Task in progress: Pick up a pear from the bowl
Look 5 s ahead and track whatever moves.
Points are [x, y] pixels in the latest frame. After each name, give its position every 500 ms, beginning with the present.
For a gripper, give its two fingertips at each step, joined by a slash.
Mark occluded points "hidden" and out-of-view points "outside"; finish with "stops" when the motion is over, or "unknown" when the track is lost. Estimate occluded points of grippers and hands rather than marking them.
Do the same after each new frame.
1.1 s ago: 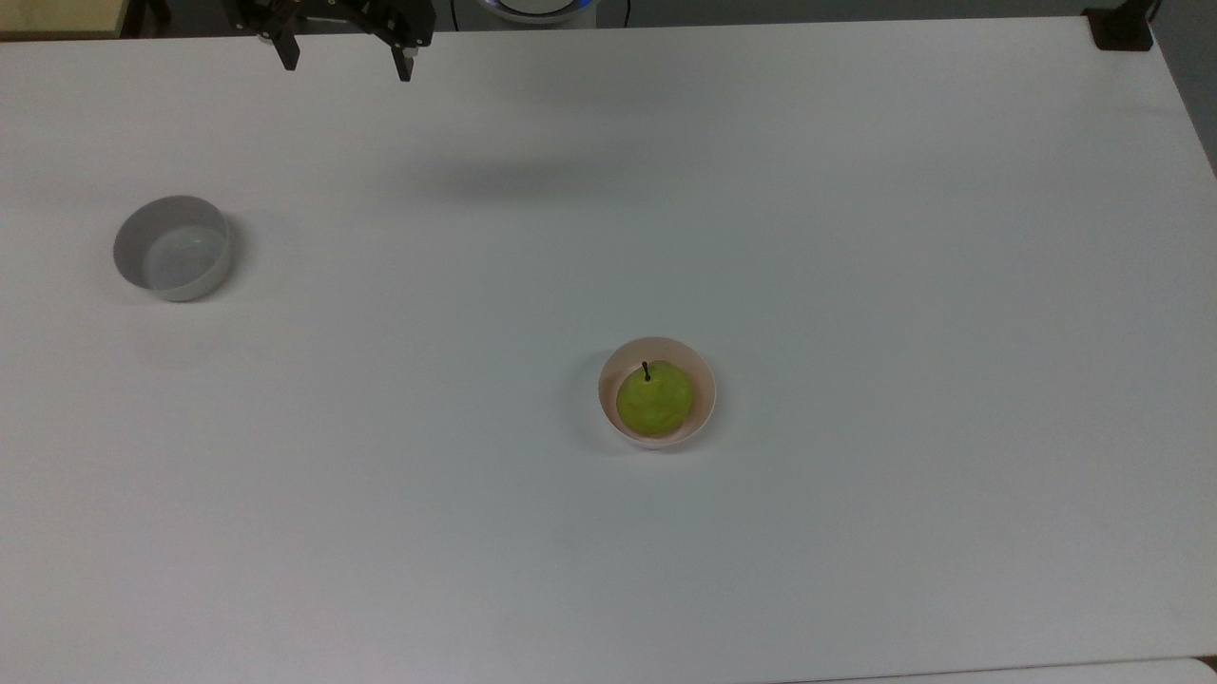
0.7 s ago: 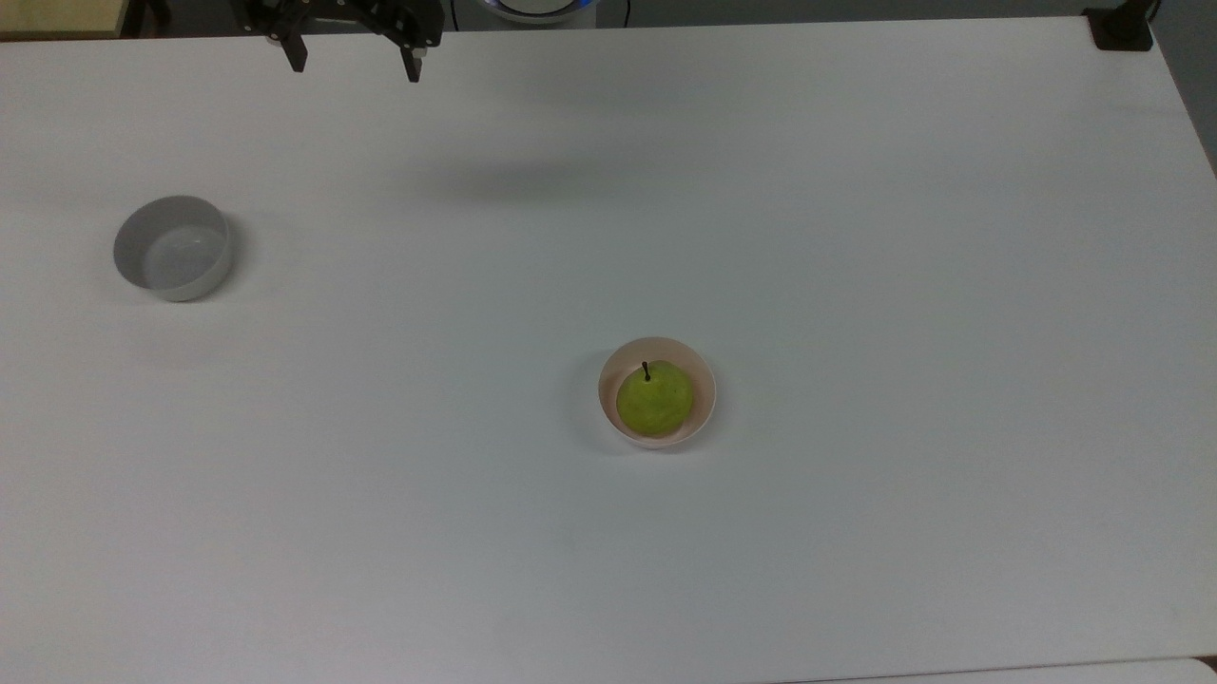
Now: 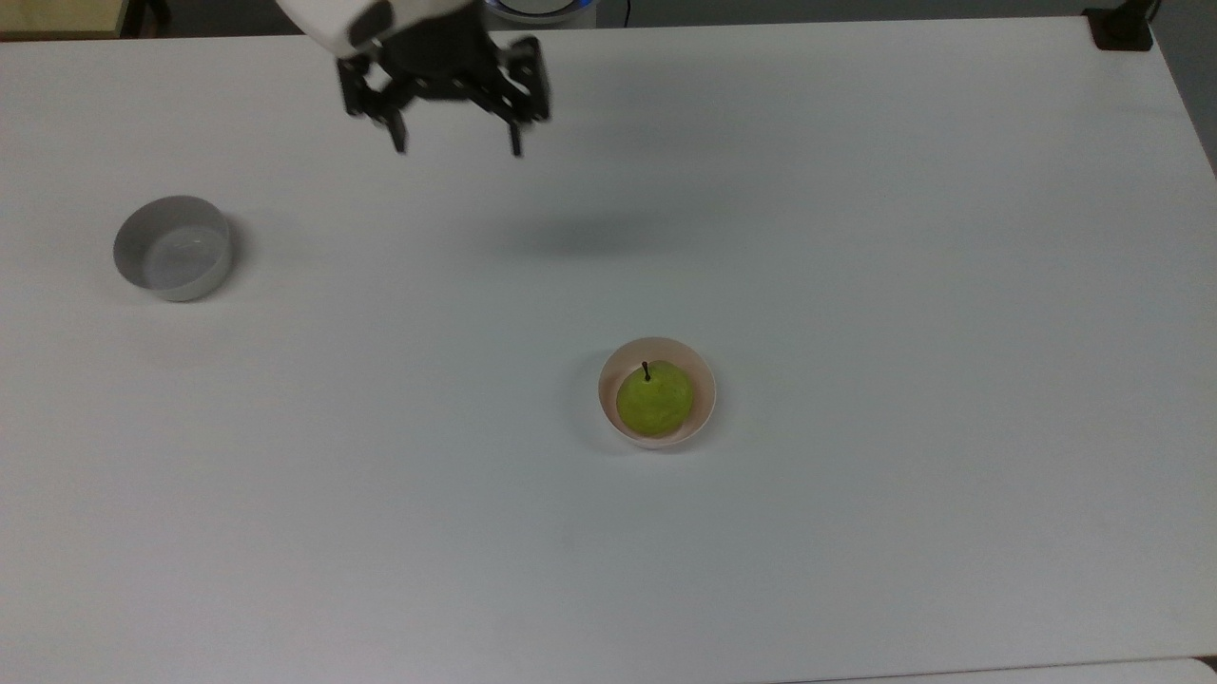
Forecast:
green pear: [654, 399] [654, 399] [654, 399] [655, 401] [659, 412] [666, 407] [573, 355] [442, 363] [445, 387] stops
gripper: [407, 144]/[511, 147] [568, 281]/[669, 280] [620, 359]/[709, 358] [616, 381]/[689, 380] [630, 400]/[694, 398] [641, 393]/[709, 391] [543, 332]/[620, 336] [410, 342]/[480, 353] [419, 368]/[483, 377] [423, 373]/[486, 382] [408, 369]/[494, 381]

